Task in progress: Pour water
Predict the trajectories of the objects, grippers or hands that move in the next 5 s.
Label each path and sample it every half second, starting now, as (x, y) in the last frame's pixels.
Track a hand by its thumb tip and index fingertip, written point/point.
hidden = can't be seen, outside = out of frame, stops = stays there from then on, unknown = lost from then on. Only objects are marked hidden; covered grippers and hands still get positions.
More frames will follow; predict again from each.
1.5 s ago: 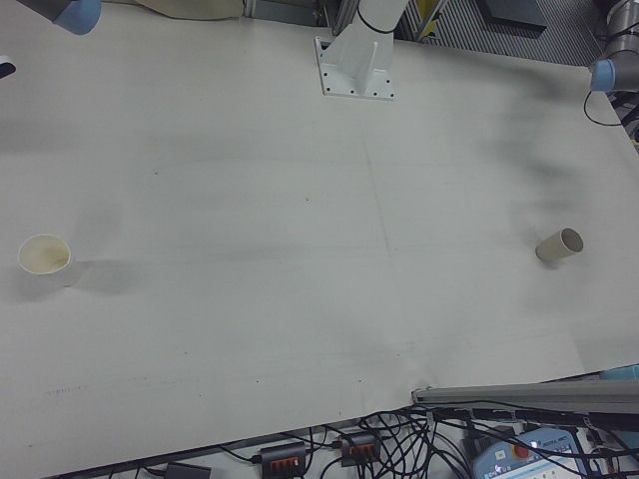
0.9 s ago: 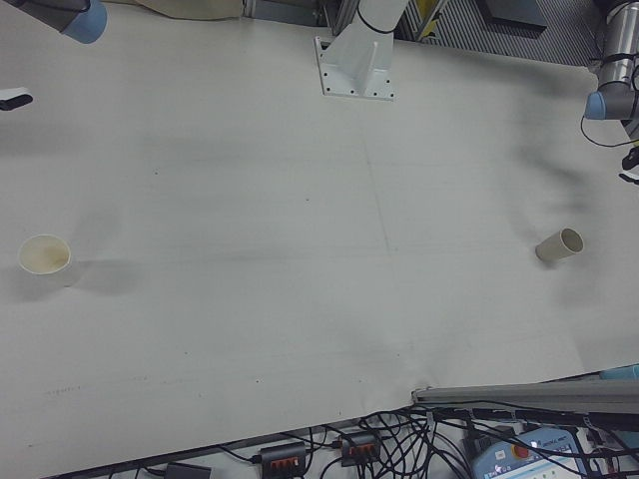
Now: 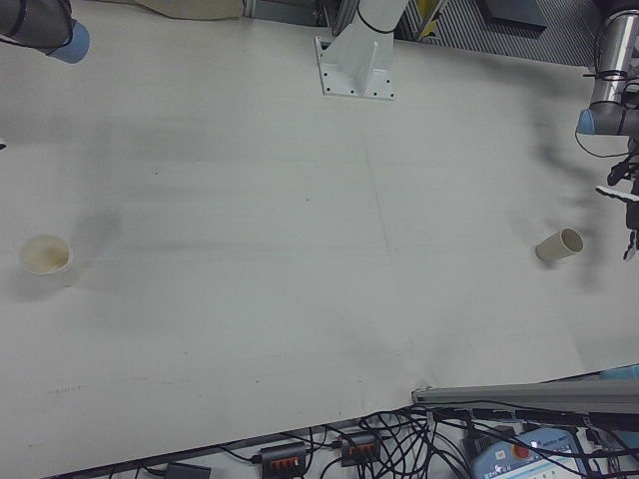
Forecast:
beige paper cup: (559, 244) (559, 244) (559, 244) (559, 244) (559, 244) (559, 244) (559, 243) (560, 241) (562, 235) (566, 230) (571, 229)
right robot hand: (596, 188)/(626, 259) (578, 195)/(606, 267) (559, 202)/(587, 274) (549, 207)/(573, 273) (547, 210)/(565, 264) (545, 214)/(556, 255) (543, 220)/(555, 252) (543, 225)/(556, 251) (547, 221)/(559, 245) (551, 218)/(563, 240) (555, 217)/(569, 240)

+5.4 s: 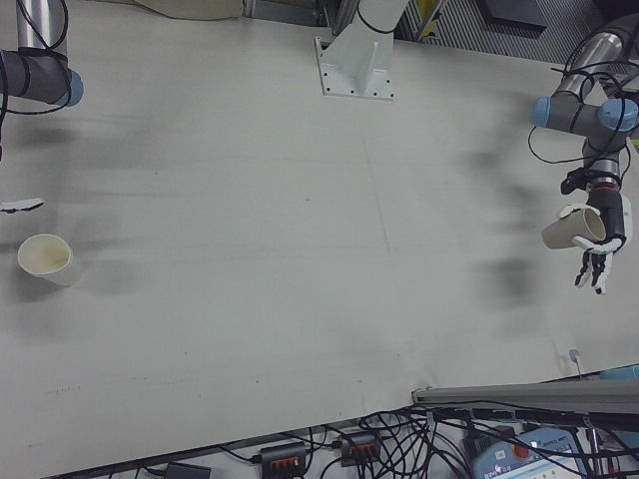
white paper cup stack: (49, 260) (52, 260) (55, 260) (60, 260) (58, 259) (46, 254) (72, 234) (99, 213) (141, 195) (188, 177) (251, 157)
beige paper cup: (574, 229) (575, 229) (576, 229) (578, 229) (578, 229) (578, 230) (537, 220) (495, 210) (434, 190) (367, 166) (325, 148)
left robot hand: (44, 202)/(0, 297) (63, 213)/(13, 307) (83, 224)/(26, 316) (95, 234)/(50, 305) (93, 241)/(68, 281) (81, 243)/(53, 274) (93, 217)/(75, 259) (104, 190)/(96, 245) (141, 172)/(142, 225) (188, 158)/(197, 204) (249, 140)/(266, 181)
right robot hand: (558, 216)/(573, 239) (559, 216)/(575, 239) (560, 216)/(576, 239) (562, 216)/(578, 239) (563, 217)/(578, 240) (564, 218)/(578, 240) (522, 206)/(533, 230) (480, 195)/(488, 220) (420, 175)/(423, 199) (353, 150)/(350, 174) (311, 131)/(305, 156)

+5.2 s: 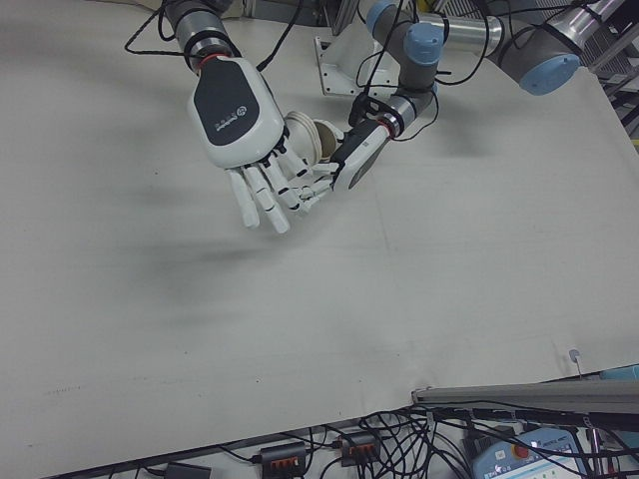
white paper cup stack: (291, 147) (327, 113) (283, 129) (240, 146) (127, 190) (26, 230) hidden hidden hidden hidden hidden
beige paper cup: (321, 143) (310, 151) (332, 152) (354, 153) (410, 174) (467, 198) (503, 219) (525, 234) (539, 245) (551, 256) (550, 257)
left robot hand: (289, 130)/(308, 170) (328, 99)/(357, 131) (282, 115)/(306, 151) (236, 131)/(254, 170) (146, 183)/(132, 218) (68, 231)/(23, 261) outside outside outside outside outside
right robot hand: (308, 125)/(302, 153) (297, 133)/(288, 154) (317, 134)/(311, 156) (337, 135)/(334, 157) (393, 157)/(394, 179) (451, 182)/(457, 205) (487, 204)/(495, 226) (508, 219)/(519, 241) (520, 229)/(533, 252) (531, 237)/(548, 265) (537, 232)/(568, 285)

